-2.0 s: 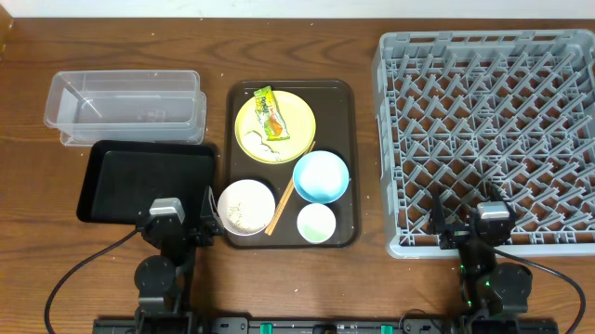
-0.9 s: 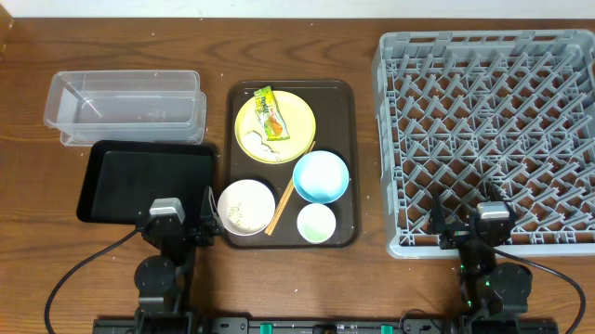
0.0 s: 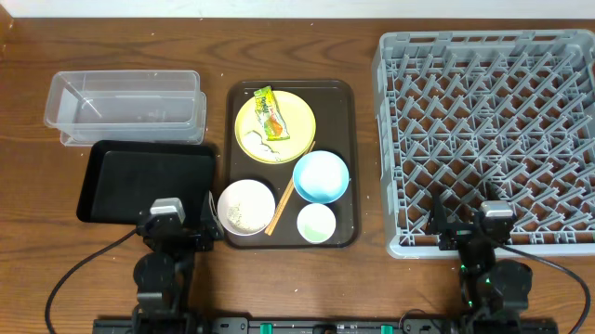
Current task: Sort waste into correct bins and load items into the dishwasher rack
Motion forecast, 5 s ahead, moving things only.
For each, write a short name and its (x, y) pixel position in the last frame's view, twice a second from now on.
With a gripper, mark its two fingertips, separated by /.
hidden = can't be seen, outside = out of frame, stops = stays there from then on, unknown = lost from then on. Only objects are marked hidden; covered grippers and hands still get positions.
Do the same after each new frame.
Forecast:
crumpled white napkin: (259, 146) (259, 146) (259, 146) (259, 146) (259, 146) (259, 146) (261, 147) (263, 149) (266, 152) (257, 157) (212, 168)
robot's left gripper: (165, 199)/(209, 195) (166, 201)/(211, 197) (175, 207)/(220, 199) (192, 159)/(232, 150) (230, 124)/(266, 120) (241, 144)/(274, 135) (249, 142)/(281, 135) (256, 149)/(275, 144) (264, 149)/(266, 148) (257, 136)/(258, 136) (185, 162)/(186, 162)

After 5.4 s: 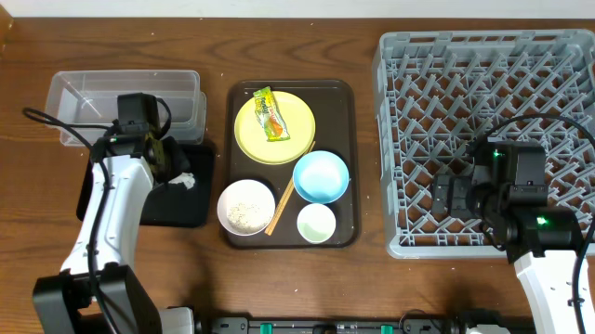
crumpled white napkin: (177, 177) (183, 172) (189, 168) hidden hidden hidden hidden (189, 168) stops
yellow-green snack wrapper: (271, 114) (271, 114) (271, 114) (271, 114) (273, 119) (254, 130) (199, 143) hidden hidden (169, 109) (169, 109)
robot's left gripper: (165, 170)/(169, 168) (183, 156)/(206, 146) (234, 104)/(260, 100) (255, 126)/(279, 119) (276, 128)/(280, 126) (269, 135)/(270, 135) (189, 148)/(190, 148) (159, 123)/(160, 122) (164, 99)/(166, 98) (148, 122)/(165, 112) (157, 176)/(173, 159)

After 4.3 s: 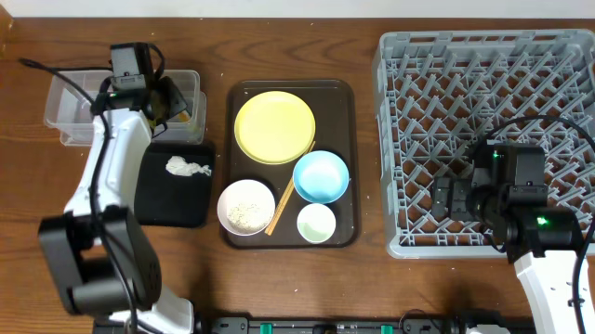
crumpled white napkin: (189, 168) (189, 168) (189, 168) (188, 167) (187, 164) (181, 139) (175, 115) hidden (172, 102) stops
robot's left gripper: (157, 108)/(173, 99) (150, 167)/(166, 150) (167, 183)/(182, 167) (184, 179)/(184, 178) (173, 165)/(174, 164) (150, 101)/(151, 99) (153, 120)/(166, 110) (204, 165)/(220, 158) (251, 190)/(267, 187) (273, 199)/(276, 199) (273, 206)/(274, 205)

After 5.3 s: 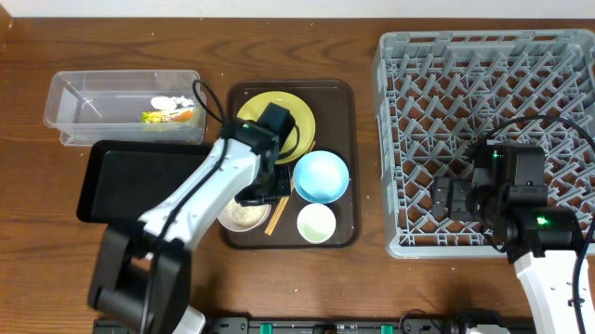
pinkish-white bowl: (244, 204) (197, 183) (182, 168) (174, 160) (163, 154) (156, 149) (159, 151) (168, 161) (208, 174) (240, 185) (248, 189)
rice grains: (244, 211) (200, 190) (178, 177) (172, 177) (167, 180) stops
robot's left gripper: (270, 201)/(271, 201) (225, 171)/(226, 171) (184, 153)/(184, 152) (166, 141)/(166, 140) (144, 139)/(144, 138) (144, 137)/(143, 136) (145, 139)/(145, 138) (159, 149)/(159, 148) (223, 162)/(224, 162) (271, 187)/(272, 187) (267, 194)/(281, 195)

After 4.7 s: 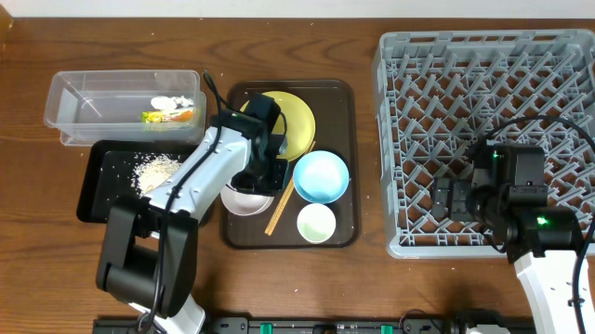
pale green cup: (316, 223) (316, 223) (316, 223) (315, 223) (312, 204) (310, 158) (317, 140) (329, 144) (336, 150) (335, 154) (349, 145)
robot's left gripper: (274, 193)/(275, 193) (264, 200)/(281, 201) (272, 189)/(292, 192) (293, 214)/(312, 219) (292, 226)/(293, 226) (281, 150)/(282, 150) (312, 149)/(312, 148) (321, 153)/(321, 153) (325, 156)/(325, 156) (324, 158)/(326, 154) (276, 178)/(288, 173)
robot's right gripper: (432, 189)/(482, 192) (432, 189)/(482, 192) (432, 189)/(482, 192) (432, 190)/(482, 192) (432, 190)/(481, 192) (411, 153)/(455, 152) (358, 176)/(374, 161) (339, 167)/(348, 143) (334, 164)/(340, 143) (335, 165)/(339, 147) (343, 163)/(354, 151)

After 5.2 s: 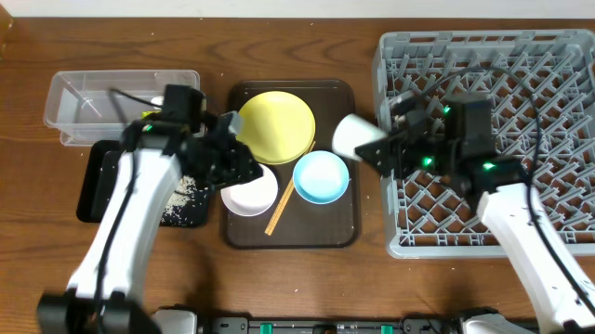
pale green cup: (358, 139) (434, 77) (466, 68) (472, 73) (470, 70) (470, 70) (451, 78) (454, 83) stops
robot's left gripper: (247, 176)/(262, 173) (229, 173)/(245, 171) (228, 173)/(245, 171) (228, 173)/(245, 171) (228, 174)/(245, 172) (228, 174)/(245, 172) (228, 174)/(245, 172) (224, 176)/(244, 173) (194, 189)/(219, 184) (184, 189)/(211, 182) (184, 189)/(211, 182)
robot's right gripper: (358, 149)/(375, 140) (428, 92)/(457, 90) (463, 67)/(492, 69) (463, 74)/(490, 77) (461, 71)/(488, 75) (459, 70)/(488, 74) (456, 68)/(491, 73) (440, 70)/(476, 75) (354, 109)/(384, 101) (322, 166)/(345, 155) (344, 172)/(344, 172)

